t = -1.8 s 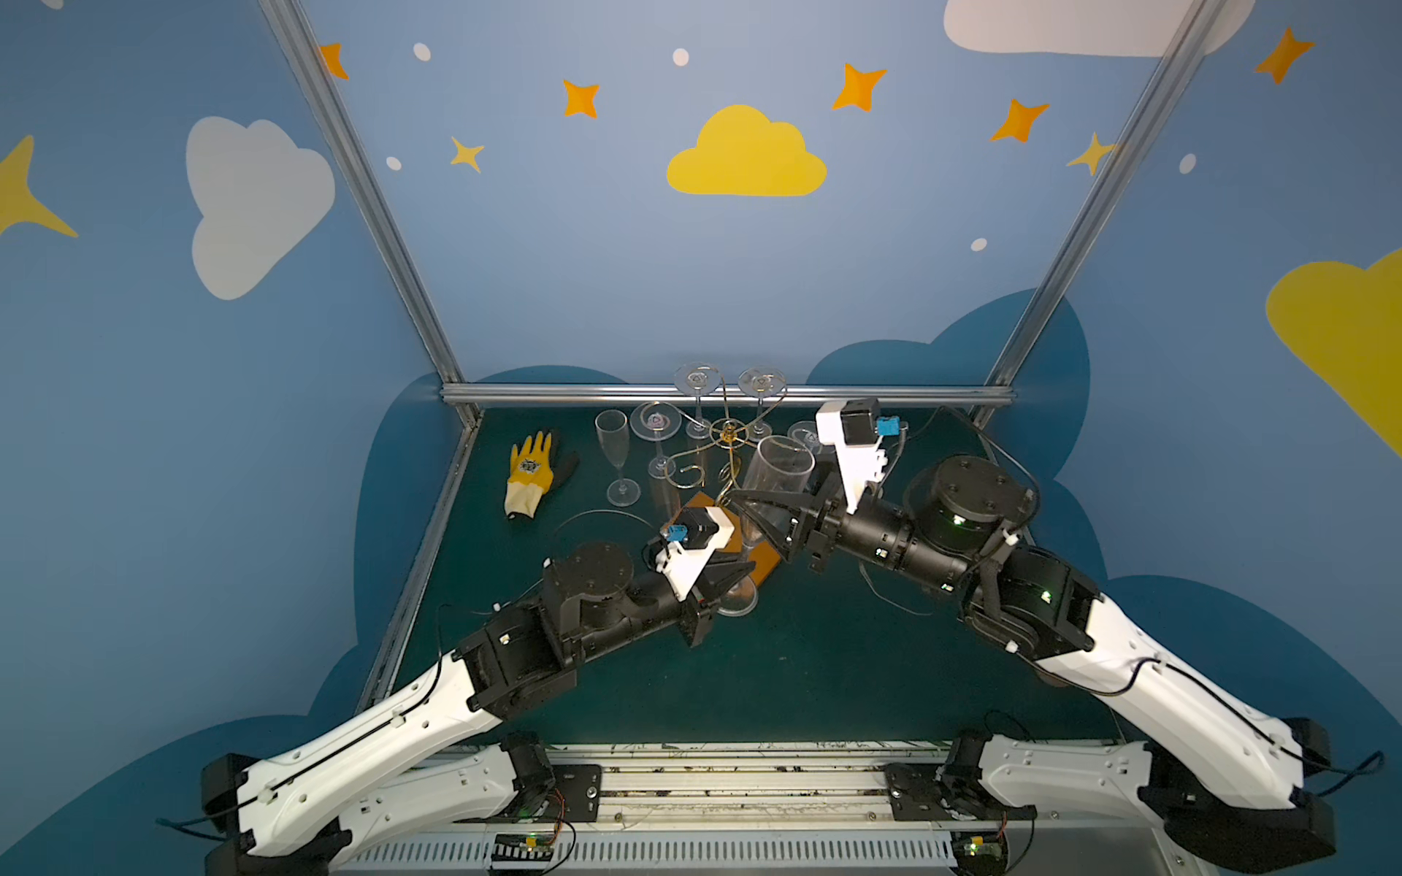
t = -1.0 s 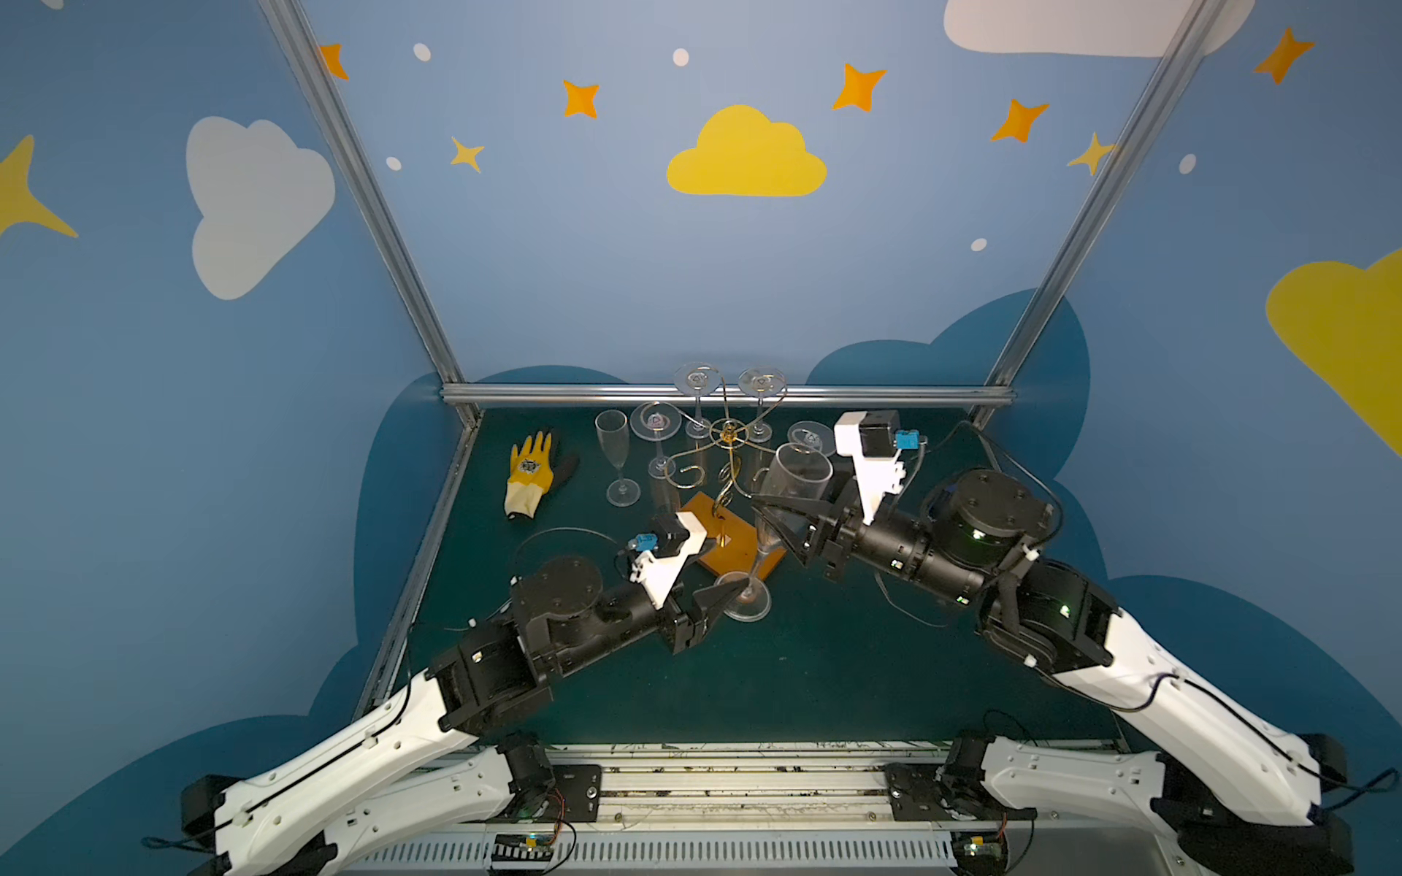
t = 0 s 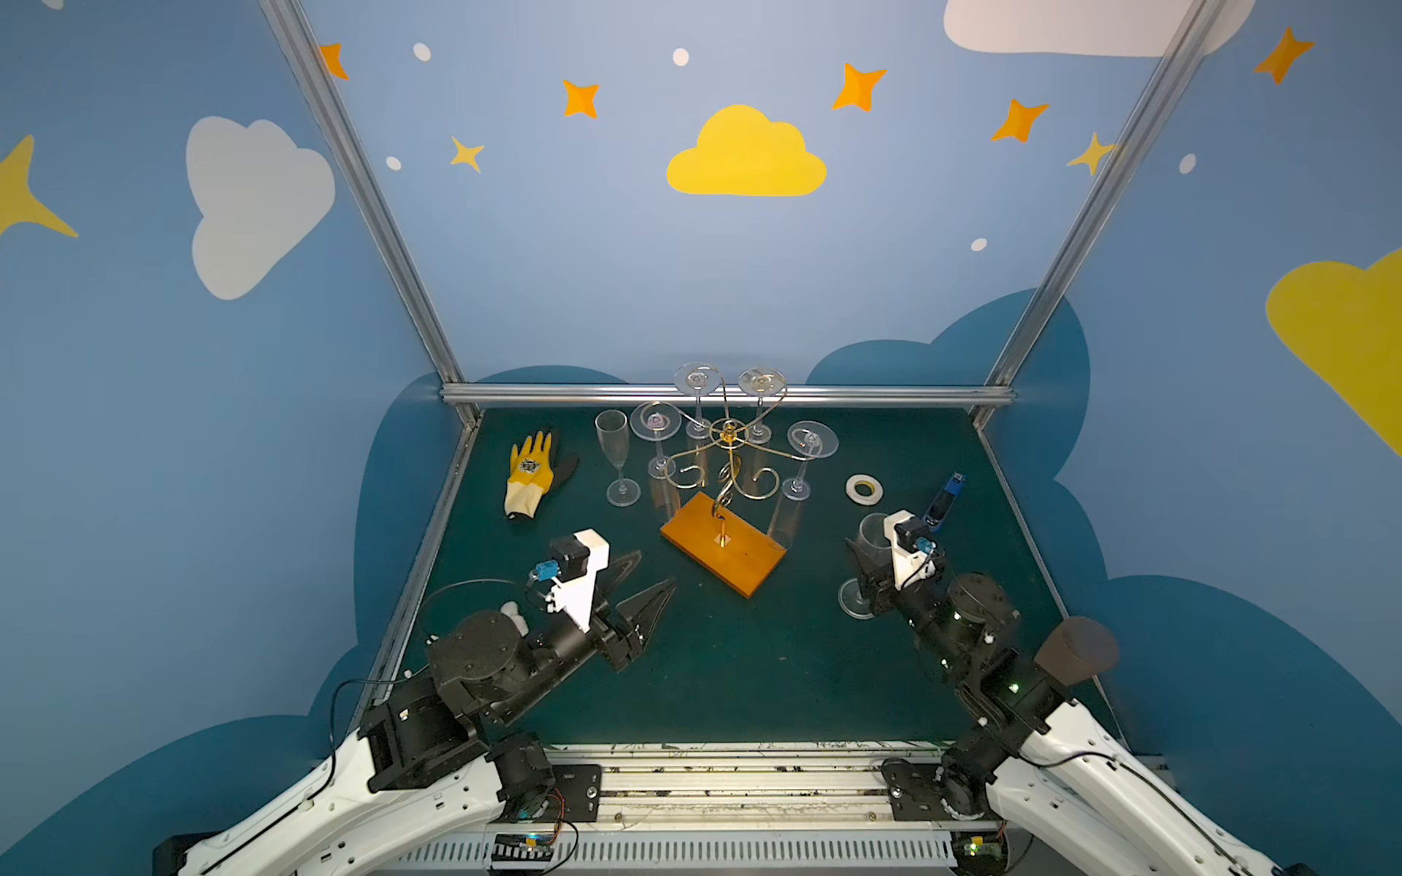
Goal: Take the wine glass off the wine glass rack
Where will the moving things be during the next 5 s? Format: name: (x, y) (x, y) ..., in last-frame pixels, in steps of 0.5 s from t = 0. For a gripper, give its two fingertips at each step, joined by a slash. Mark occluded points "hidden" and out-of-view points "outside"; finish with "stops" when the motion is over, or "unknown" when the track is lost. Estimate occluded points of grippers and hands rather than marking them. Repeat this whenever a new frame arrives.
clear wine glass: (870, 561) (863, 528) (852, 490) (836, 470) stops
left gripper: (675, 580)/(642, 552) (685, 573)/(652, 548) (686, 556)/(652, 534) (679, 548)/(642, 525) (675, 547)/(638, 523) (675, 547)/(636, 523) (675, 547)/(635, 523) (666, 547)/(624, 524) (652, 539)/(610, 516) (647, 475)/(644, 465) (639, 433)/(632, 424)
right gripper: (850, 545)/(876, 541) (848, 511)/(874, 505) (837, 474)/(864, 467) (826, 459)/(849, 451) (822, 456)/(844, 447) (820, 458)/(845, 444) (819, 462)/(847, 441) (837, 449)/(865, 432) (864, 439)/(891, 432) (872, 494)/(899, 488) (872, 548)/(890, 541)

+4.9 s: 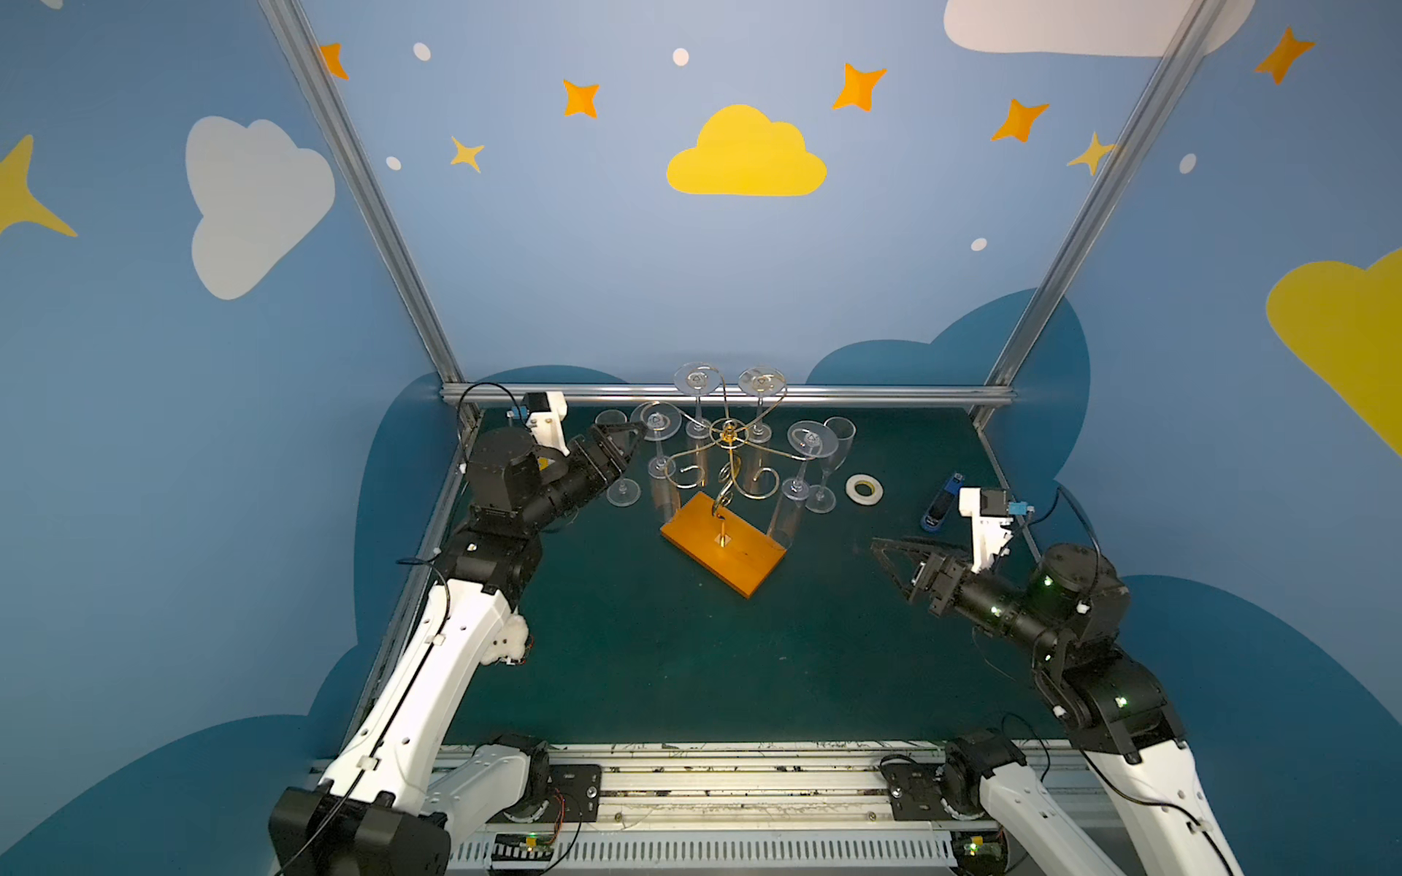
left gripper: (637, 434)/(631, 425) (649, 428)/(643, 417) (651, 427)/(644, 416) (649, 426)/(644, 417) (647, 425)/(644, 418) (647, 426)/(645, 419) (646, 428)/(644, 422) (640, 426)/(638, 419) (644, 410)/(642, 404) (657, 402)/(655, 395) (665, 415)/(663, 409)
right gripper: (872, 545)/(889, 539) (876, 565)/(891, 558) (879, 575)/(895, 568) (882, 579)/(897, 573) (884, 581)/(898, 575) (886, 584)/(899, 577) (888, 588)/(901, 581) stops

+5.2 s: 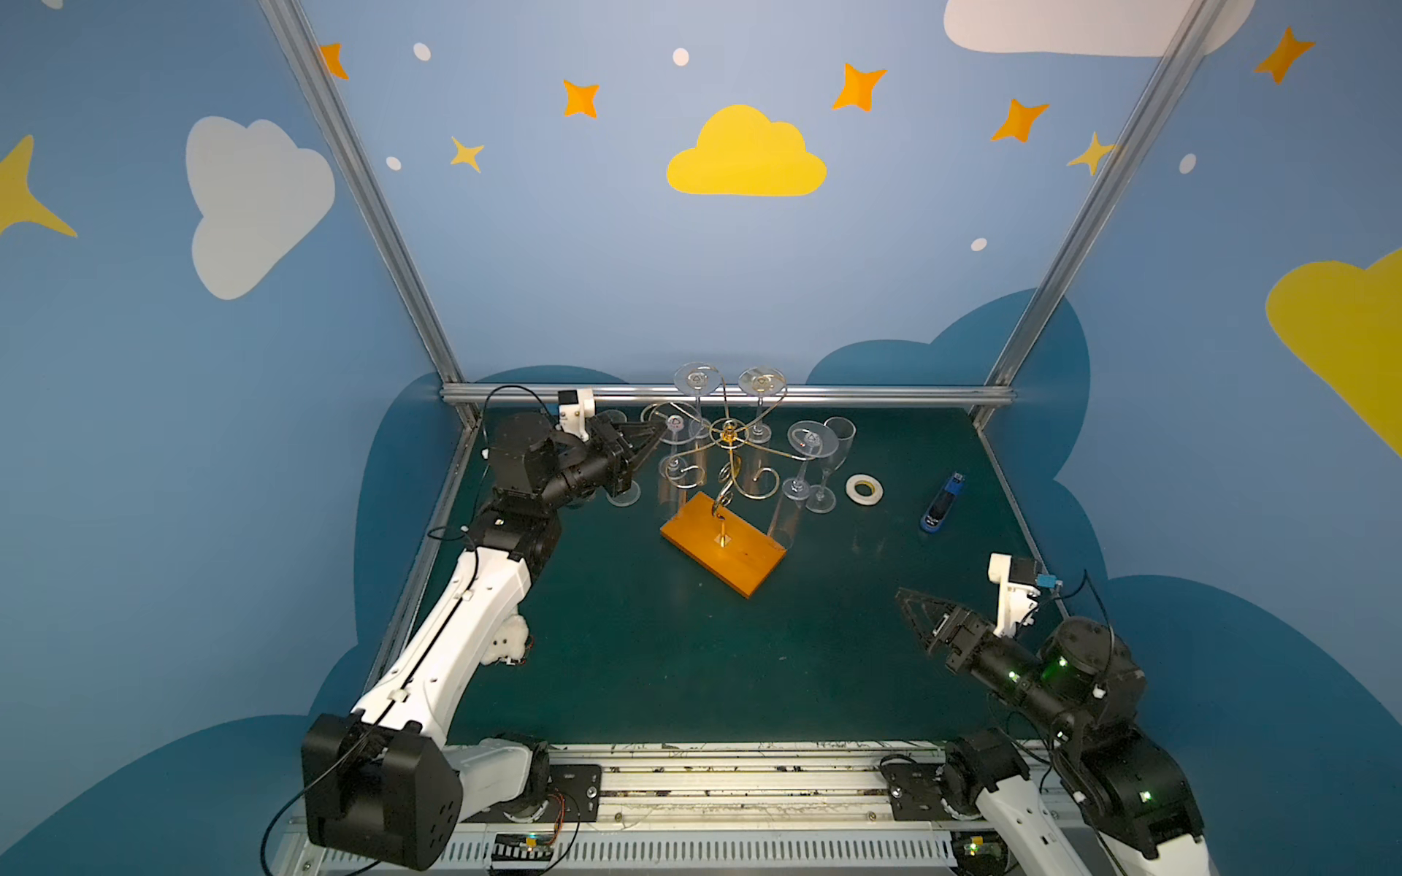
tall clear flute glass: (673, 456) (624, 484) (552, 475) (655, 399) (786, 394) (848, 427) (863, 442) (860, 455) (844, 487) (804, 533) (759, 555)
left gripper: (666, 425)/(664, 418) (618, 460)/(616, 453) (596, 431)/(592, 425) (699, 453)/(694, 447) (810, 519)/(806, 512) (837, 552)/(833, 545) (843, 561)/(839, 554) (822, 544)/(816, 527) (781, 518)/(767, 485) (776, 516)/(750, 466) (786, 525)/(765, 485)
right gripper: (894, 593)/(907, 587) (896, 596)/(909, 589) (887, 589)/(900, 583) (876, 539)/(887, 532) (868, 473)/(874, 460) (841, 515)/(852, 495) (835, 517)/(843, 504) (831, 523)/(838, 514) (821, 555)/(827, 546) (788, 600)/(794, 591) (750, 617)/(755, 608)

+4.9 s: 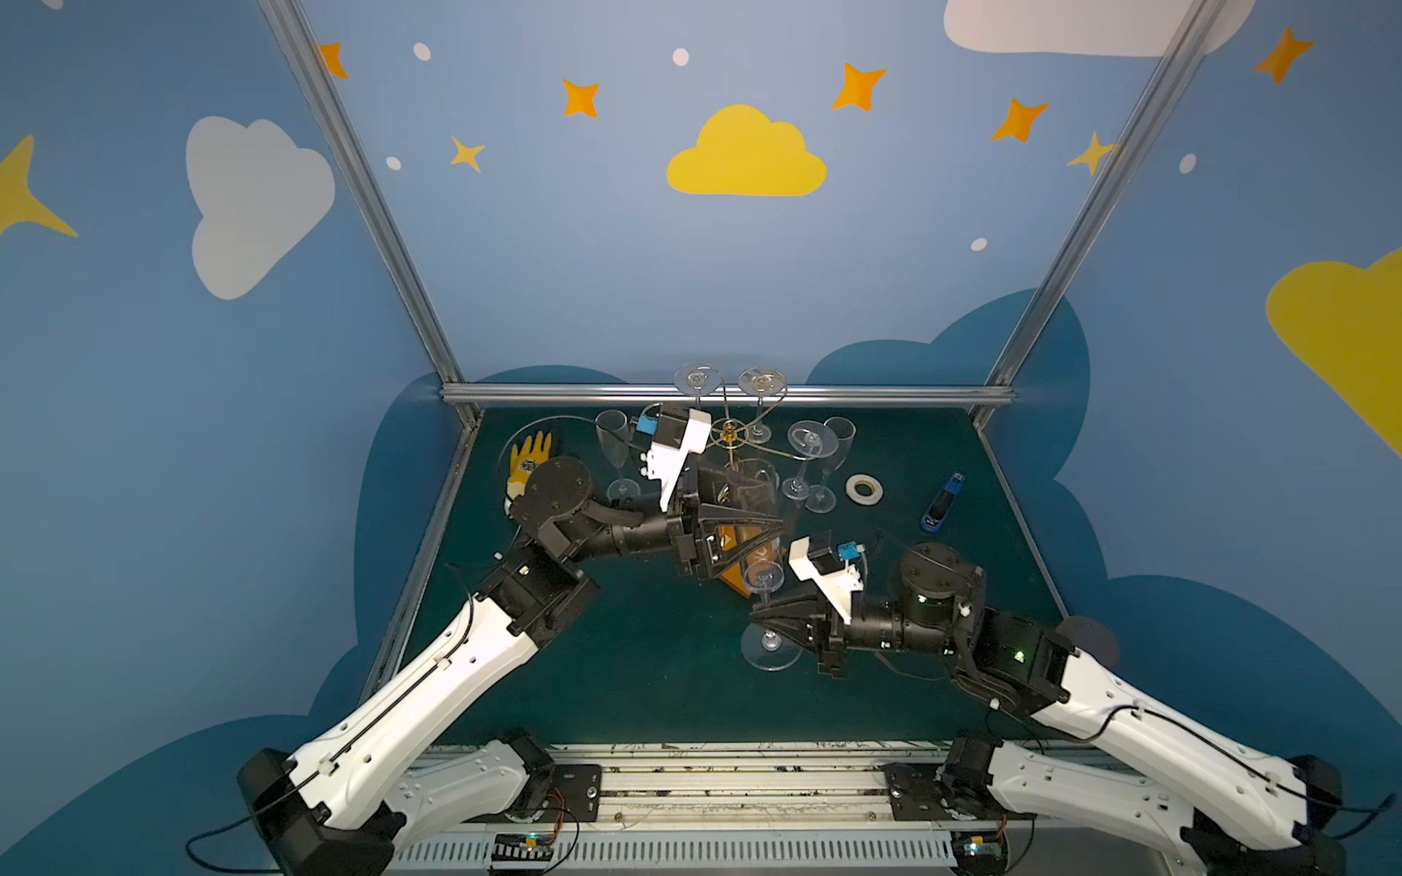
tall clear flute glass: (760, 554) (755, 559) (723, 570) (648, 569) (605, 539) (605, 517) (613, 499) stops
left gripper: (786, 523)/(765, 482) (786, 530)/(768, 497) (751, 541)/(733, 514) (670, 540)/(642, 528) (622, 504)/(589, 502) (616, 480)/(587, 480) (624, 469)/(597, 469) (630, 464)/(601, 462) (633, 467)/(597, 460) (636, 471)/(594, 459) (637, 480)/(585, 460)
right gripper: (751, 615)/(756, 607) (745, 625)/(753, 611) (770, 621)/(792, 582) (817, 614)/(852, 562) (827, 606)/(866, 561) (833, 587)/(878, 545) (833, 579)/(885, 540) (834, 573)/(890, 536) stops

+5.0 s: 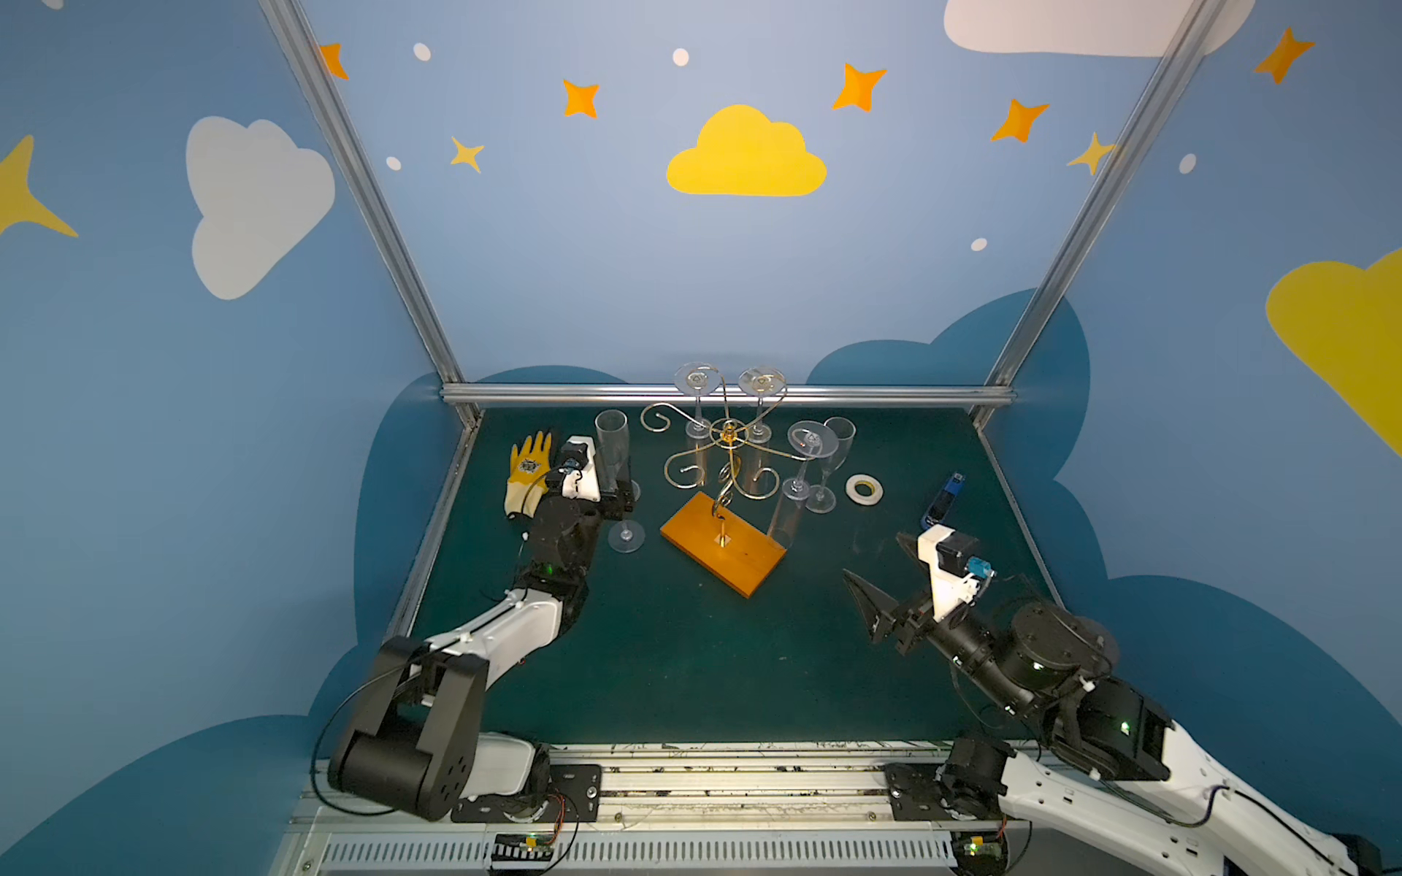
left gripper: (637, 480)/(585, 460) (616, 480)/(581, 482) (610, 518)/(563, 518) (620, 531)/(567, 535) (616, 553)/(571, 556) (616, 567)/(576, 572) (618, 574)/(578, 580) stops
right gripper: (843, 569)/(898, 534) (837, 565)/(889, 539) (846, 536)/(899, 523) (840, 453)/(868, 440) (841, 417)/(850, 406) (821, 418)/(826, 410) stops

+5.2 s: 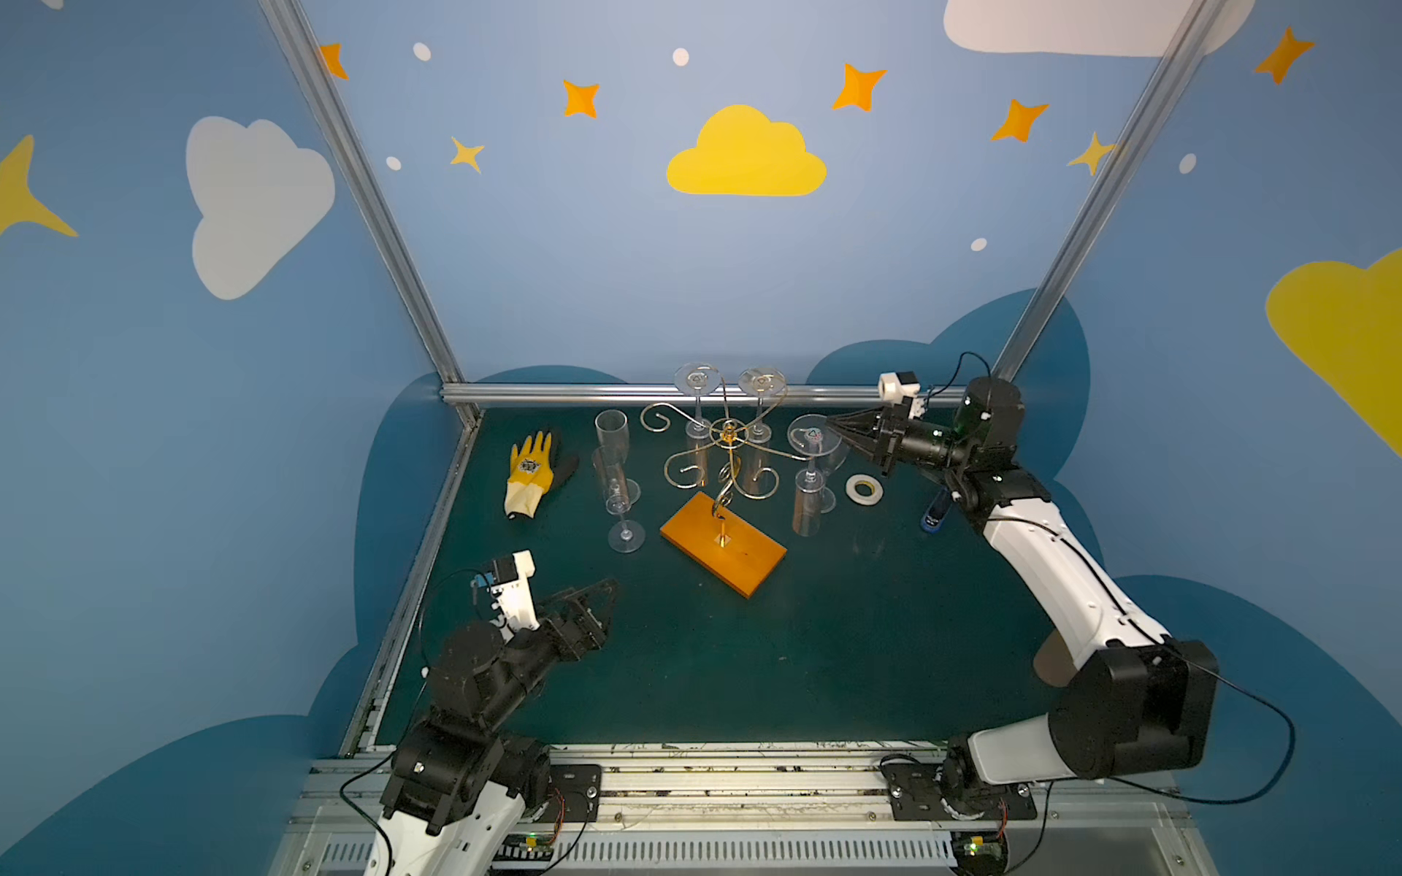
tall clear flute glass: (808, 477) (794, 470) (790, 447) (814, 440) (863, 441) (891, 441) (883, 426) (852, 422) (820, 442) (797, 465) (791, 471)
left gripper: (611, 583)/(574, 589) (613, 584)/(573, 591) (611, 587)/(569, 596) (608, 589)/(566, 595) (611, 582)/(564, 585) (631, 557)/(588, 553) (666, 535)/(633, 518) (718, 537)/(687, 512) (772, 551)/(745, 520) (798, 556)/(780, 529) (802, 558)/(789, 539)
right gripper: (828, 425)/(833, 418) (811, 417)/(815, 411) (802, 393)/(806, 386) (822, 385)/(826, 378) (867, 395)/(871, 389) (878, 421)/(882, 415) (854, 461)/(858, 454) (825, 507)/(829, 501) (804, 555)/(808, 548) (787, 586)/(791, 580) (782, 593)/(786, 587)

